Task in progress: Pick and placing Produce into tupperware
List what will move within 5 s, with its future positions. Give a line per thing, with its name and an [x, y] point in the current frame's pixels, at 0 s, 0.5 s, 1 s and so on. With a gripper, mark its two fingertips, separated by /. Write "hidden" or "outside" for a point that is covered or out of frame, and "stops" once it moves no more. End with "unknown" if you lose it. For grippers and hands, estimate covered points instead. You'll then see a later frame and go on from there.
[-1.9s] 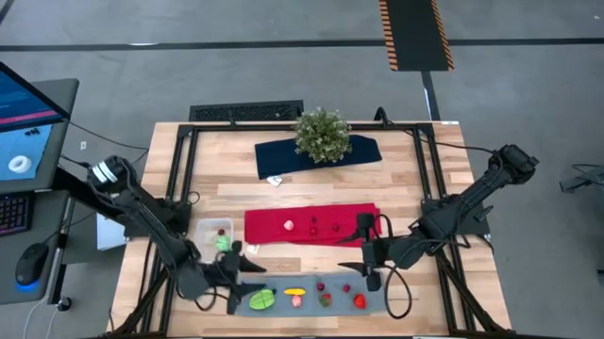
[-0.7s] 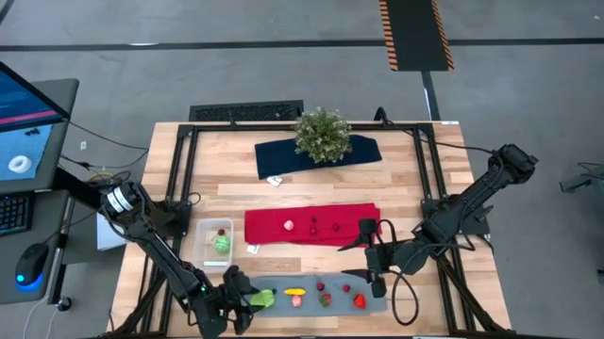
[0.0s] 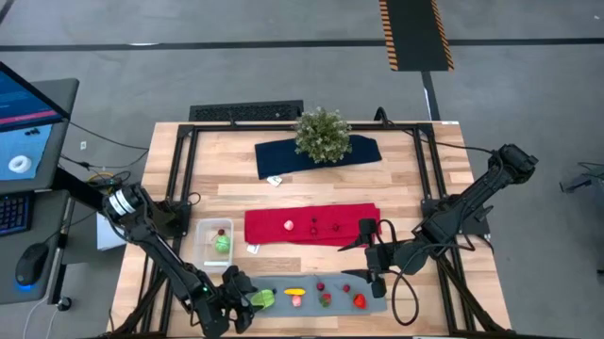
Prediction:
green toy lettuce: [261, 299] [267, 300] [270, 295] [275, 292] stops
robot's left gripper: [259, 291]/[263, 306] [263, 296]/[268, 312] [264, 297]/[267, 305] [265, 299]/[266, 304] [267, 296]/[270, 310] [267, 289]/[270, 299] [274, 284]/[276, 292] [275, 284]/[277, 292] [289, 290]/[290, 297] [288, 287]/[290, 296] [286, 289]/[287, 300]

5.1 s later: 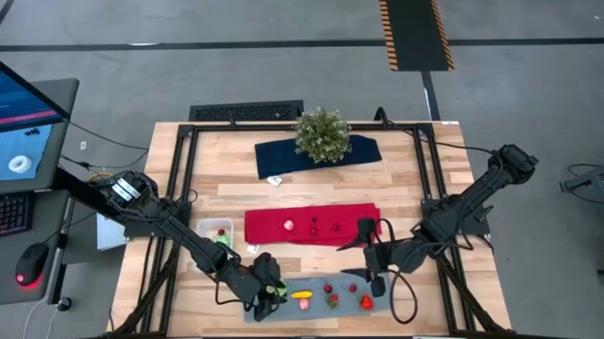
robot's left gripper: [286, 287]/[287, 300] [283, 274]/[284, 289] [274, 274]/[276, 289] [267, 285]/[269, 301] [271, 283]/[272, 304] [266, 274]/[272, 293] [267, 277]/[274, 296] [265, 275]/[272, 293] [273, 283]/[280, 301] [271, 282]/[278, 300] [269, 279]/[276, 295]
robot's right gripper: [341, 270]/[337, 249] [334, 260]/[333, 240] [329, 248]/[329, 228] [325, 236]/[327, 217] [323, 227]/[325, 208] stops

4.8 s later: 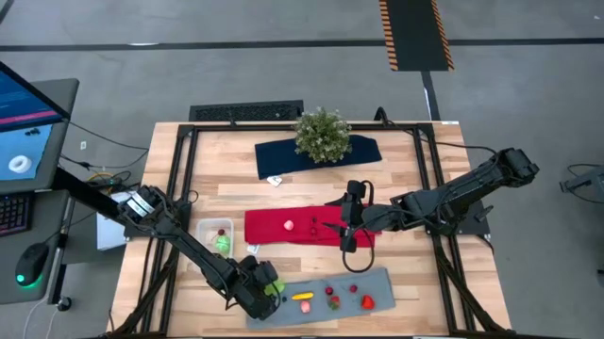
green toy lettuce: [274, 286] [274, 284] [271, 279] [266, 274] [252, 261] [224, 251] [217, 249] [218, 251] [217, 254] [217, 257] [216, 259]
robot's left gripper: [268, 280]/[276, 297] [271, 282]/[276, 292] [270, 279]/[275, 290] [268, 276]/[274, 287] [248, 258]/[255, 269] [218, 248]/[228, 257] [207, 251]/[218, 258] [210, 253]/[220, 261] [208, 252]/[222, 262] [229, 248]/[241, 261] [252, 244]/[262, 260]

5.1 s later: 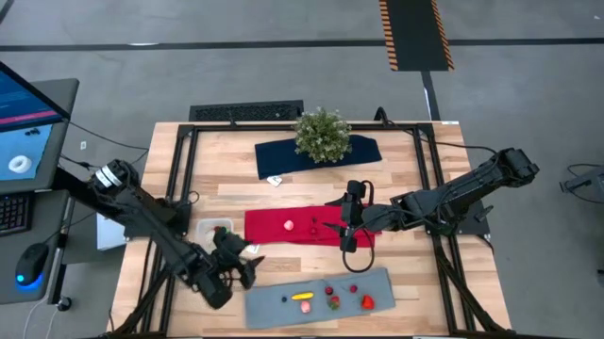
robot's left gripper: [255, 240]/[265, 255] [275, 224]/[285, 238] [283, 213]/[292, 226] [285, 214]/[294, 227] [285, 216]/[294, 228] [287, 217]/[295, 230] [289, 220]/[293, 227] [290, 223]/[292, 226] [289, 219]/[291, 222] [280, 211]/[282, 215] [259, 207]/[261, 210]

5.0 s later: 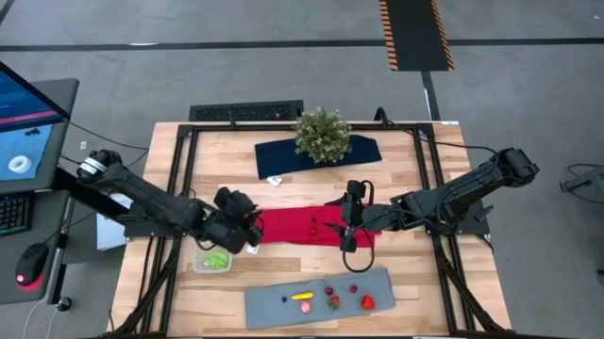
pink toy peach: hidden hidden [222, 229] [213, 240] [213, 247] stops
robot's left gripper: [259, 207]/[261, 210] [239, 216]/[242, 219] [221, 228]/[224, 230] [213, 239]/[217, 241] [213, 245]/[217, 247] [209, 245]/[220, 251] [219, 243]/[229, 255] [232, 259]/[238, 274] [256, 282]/[259, 299] [272, 289]/[271, 307] [276, 285]/[273, 302]

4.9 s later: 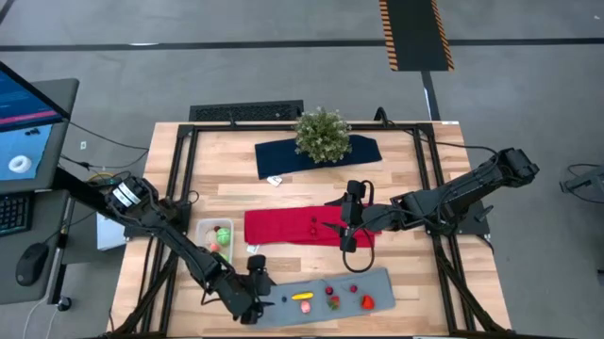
robot's left gripper: [276, 285]/[274, 302] [282, 290]/[279, 307] [287, 292]/[283, 309] [288, 292]/[284, 308] [288, 294]/[285, 305] [287, 297]/[287, 299] stops

